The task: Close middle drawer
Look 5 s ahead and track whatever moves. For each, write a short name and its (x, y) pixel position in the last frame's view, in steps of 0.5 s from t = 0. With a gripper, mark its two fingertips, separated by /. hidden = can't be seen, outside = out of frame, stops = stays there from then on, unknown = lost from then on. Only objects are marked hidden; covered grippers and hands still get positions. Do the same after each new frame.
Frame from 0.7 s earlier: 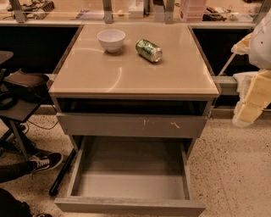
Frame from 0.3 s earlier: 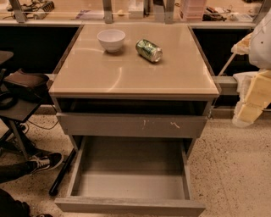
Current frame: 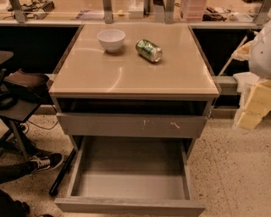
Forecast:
gray wooden drawer: (131, 173) (131, 173) (131, 173) (131, 173) (131, 173) (131, 173) (131, 173) (131, 173) (132, 171) (133, 165) (133, 158)
robot gripper: (232, 56)/(238, 130) (216, 90)/(220, 163) (208, 127)/(209, 185) (204, 166)/(201, 201) (201, 204)/(193, 215) outside outside (172, 209)/(159, 215) (171, 206)/(156, 215) (167, 199)/(152, 215) (163, 191)/(148, 215)

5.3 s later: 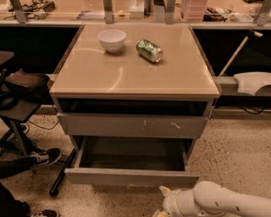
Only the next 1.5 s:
gray wooden drawer: (133, 153) (133, 150) (133, 147) (134, 142)
robot gripper: (160, 187)/(146, 215) (160, 176)/(145, 213) (154, 165)/(139, 200) (154, 160)/(138, 195)

